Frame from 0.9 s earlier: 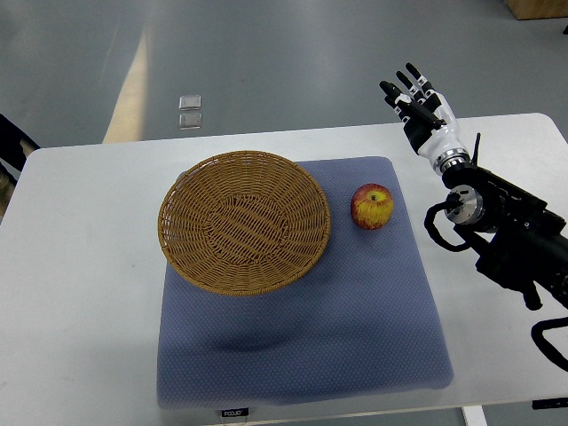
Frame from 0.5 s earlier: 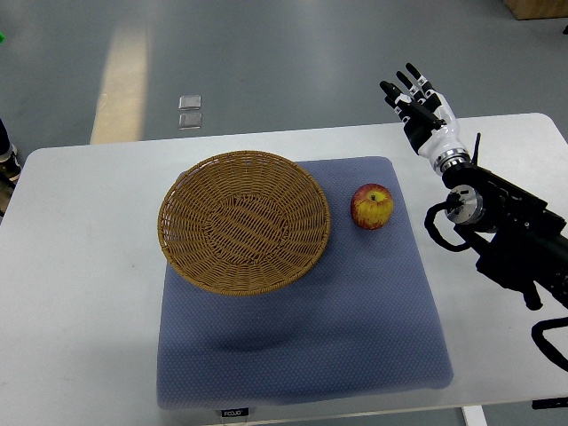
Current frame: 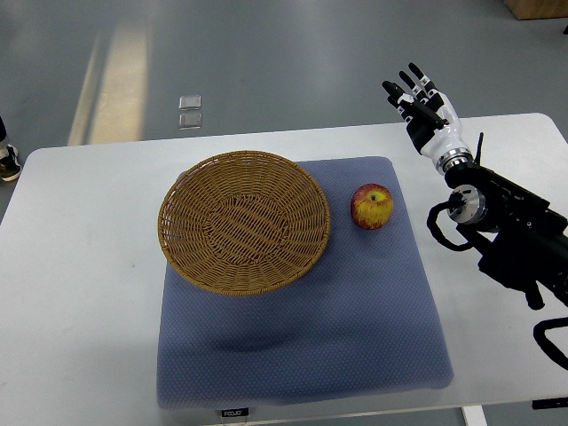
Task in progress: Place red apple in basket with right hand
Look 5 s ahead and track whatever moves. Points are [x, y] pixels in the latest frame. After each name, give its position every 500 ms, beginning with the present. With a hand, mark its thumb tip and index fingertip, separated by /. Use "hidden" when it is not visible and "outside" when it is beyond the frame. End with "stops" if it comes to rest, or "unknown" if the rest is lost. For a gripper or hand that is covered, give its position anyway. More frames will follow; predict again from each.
red apple: [372, 207] [372, 207] [372, 207] [372, 207] [372, 207] [372, 207] [372, 207] [372, 207] [372, 199] [362, 154] [263, 151]
white and black robot hand: [384, 83]/[410, 64] [386, 79]/[413, 59] [401, 69]/[422, 39] [380, 88]/[370, 16] [379, 167]/[332, 107] [395, 210]/[343, 167] [387, 220]/[337, 180] [384, 228]/[337, 190] [381, 219]/[344, 188] [370, 175]/[336, 147] [273, 173]/[234, 143]

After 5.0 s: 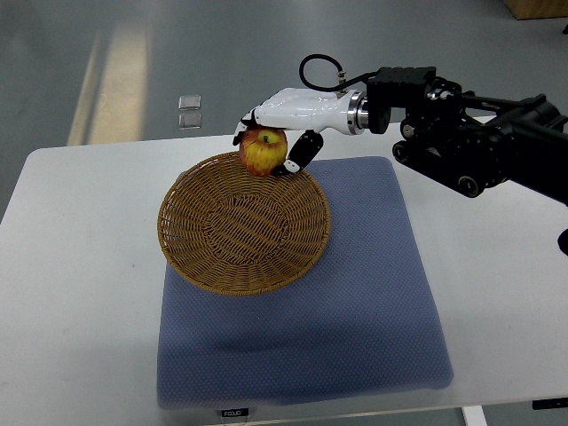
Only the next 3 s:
red apple: [264, 151] [248, 196] [238, 217] [235, 220] stops
white and black robot hand: [273, 172]/[234, 142] [258, 216]/[220, 187] [252, 232]/[213, 205] [260, 217]/[217, 185] [275, 186]/[230, 138] [274, 130]/[258, 65] [319, 68]/[338, 25]

